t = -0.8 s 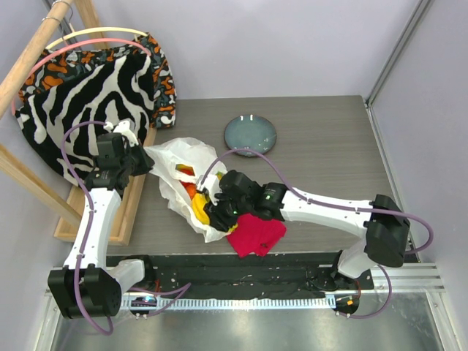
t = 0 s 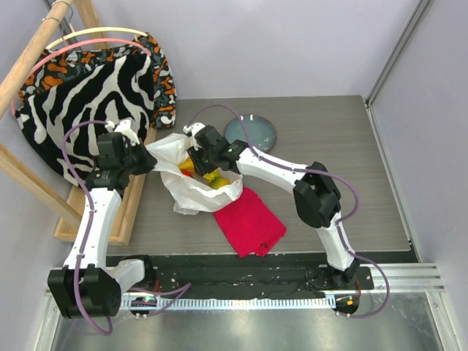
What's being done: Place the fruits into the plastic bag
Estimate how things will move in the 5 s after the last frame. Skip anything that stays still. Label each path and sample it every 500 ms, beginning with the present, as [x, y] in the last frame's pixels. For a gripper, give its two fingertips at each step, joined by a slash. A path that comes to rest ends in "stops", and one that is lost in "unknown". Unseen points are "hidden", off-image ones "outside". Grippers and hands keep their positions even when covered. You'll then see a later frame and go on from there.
white plastic bag: [195, 177] [198, 176] [198, 174] [197, 174] [196, 165] [195, 148] [199, 157] [200, 162] [202, 161] [195, 147] [191, 152]
yellow banana bunch: [207, 173] [206, 169] [204, 166] [204, 165] [204, 165] hidden [200, 154] [199, 155] [200, 155] hidden [187, 165]
red-orange fruit: [189, 176] [190, 176] [190, 175] [190, 175] [191, 176] [195, 179] [199, 188] [200, 192] [200, 190] [199, 181] [196, 186]
robot's left gripper: [155, 160]/[155, 160] [155, 160]/[156, 159] [155, 159]/[155, 159] [155, 159]/[156, 159] [157, 158]/[157, 158] [151, 145]/[156, 143] [149, 154]/[171, 150] [158, 124]/[184, 130] [174, 138]/[179, 140] [144, 120]/[144, 120] [155, 153]/[155, 153]
robot's right gripper: [197, 170]/[205, 165] [194, 169]/[211, 158] [213, 161]/[233, 146] [229, 191]/[247, 177] [227, 168]/[227, 168] [218, 93]/[219, 93] [226, 136]/[226, 136] [225, 137]/[225, 136] [226, 138]/[227, 138] [224, 91]/[224, 91] [224, 110]/[224, 110]

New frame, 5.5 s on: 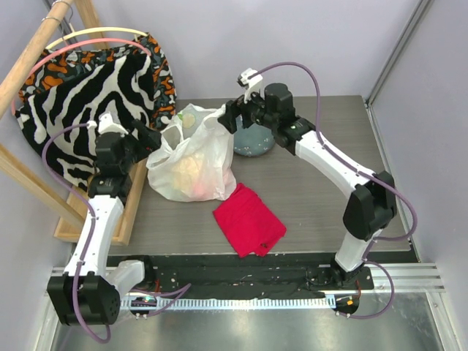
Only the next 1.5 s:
robot's left gripper: [138, 144]/[159, 132] [122, 141]/[147, 130] [117, 157]/[144, 148] [115, 162]/[143, 153]
robot's right gripper: [219, 119]/[236, 106] [244, 126]/[266, 115] [297, 137]/[325, 138] [311, 152]/[339, 156]

